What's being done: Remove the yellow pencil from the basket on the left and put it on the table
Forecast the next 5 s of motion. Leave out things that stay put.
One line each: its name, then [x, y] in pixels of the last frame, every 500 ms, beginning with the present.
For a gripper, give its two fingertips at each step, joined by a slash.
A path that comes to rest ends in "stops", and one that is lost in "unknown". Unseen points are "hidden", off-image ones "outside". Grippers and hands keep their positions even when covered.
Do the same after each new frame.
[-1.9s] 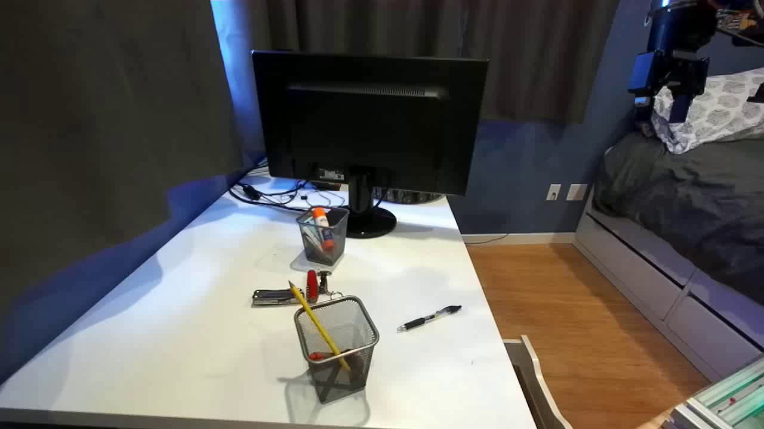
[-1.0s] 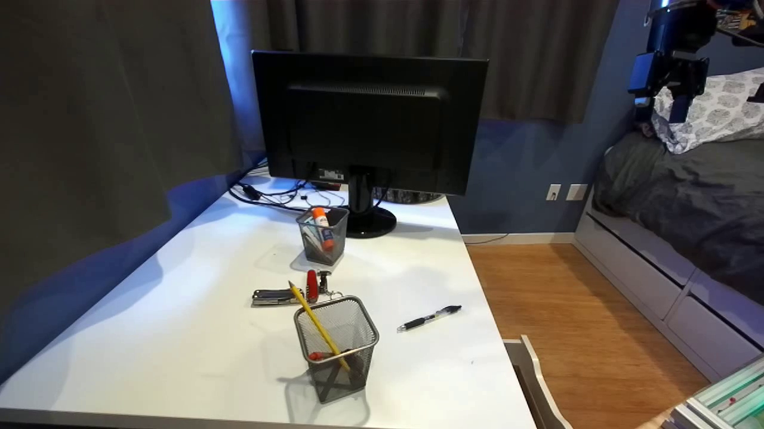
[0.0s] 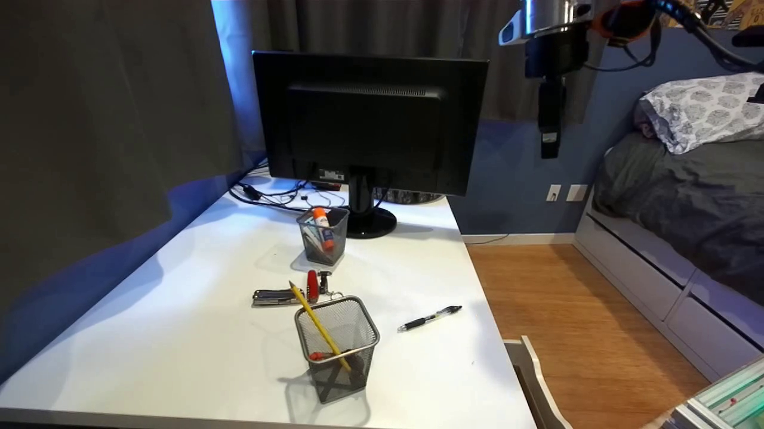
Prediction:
gripper: [556, 145]/[554, 156] [504, 176]/[514, 192] [505, 175]/[515, 190] [471, 167]/[480, 184] [399, 183]/[404, 202] [344, 224]/[355, 245] [339, 226]/[348, 248] [331, 248]/[325, 273] [319, 262]/[305, 288] [309, 278]/[295, 299] [304, 288]/[298, 295]

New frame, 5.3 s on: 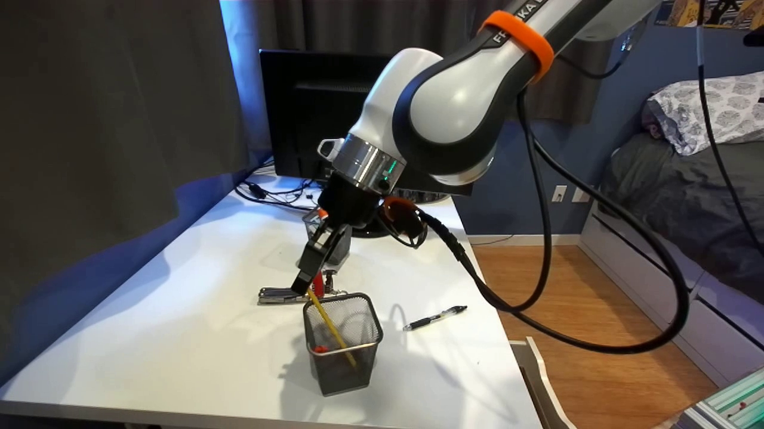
yellow pencil: [330, 325] [327, 311] [325, 294] [330, 258] [345, 234] [385, 244] [424, 255] [432, 278] [435, 299] [438, 319] [430, 338]
gripper: [301, 290]/[300, 292] [299, 285]/[298, 288] [291, 253]/[289, 255] [285, 214]/[283, 216] [310, 180]/[309, 181] [369, 193]/[371, 195] [383, 233]/[384, 235] [386, 258]/[387, 260] [389, 276]/[389, 279] [390, 292]/[390, 295] [385, 304]/[384, 308]

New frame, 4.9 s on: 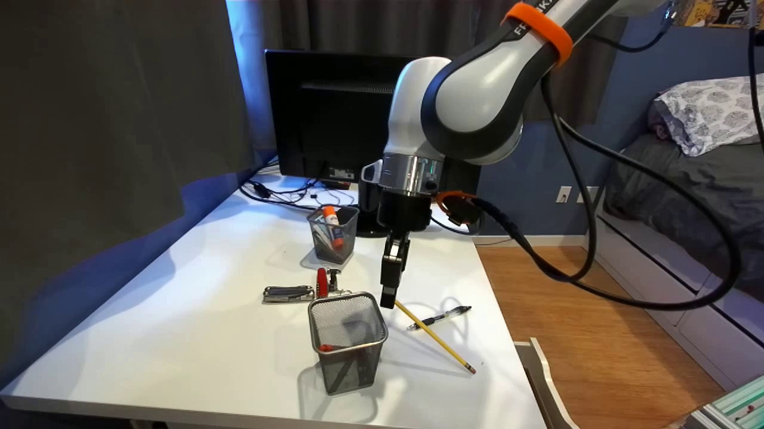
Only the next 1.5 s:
yellow pencil: [432, 334] [415, 364] stops
gripper: [385, 303]/[385, 306] [385, 297]/[381, 311] [379, 258]/[374, 277] [397, 213]/[402, 230]

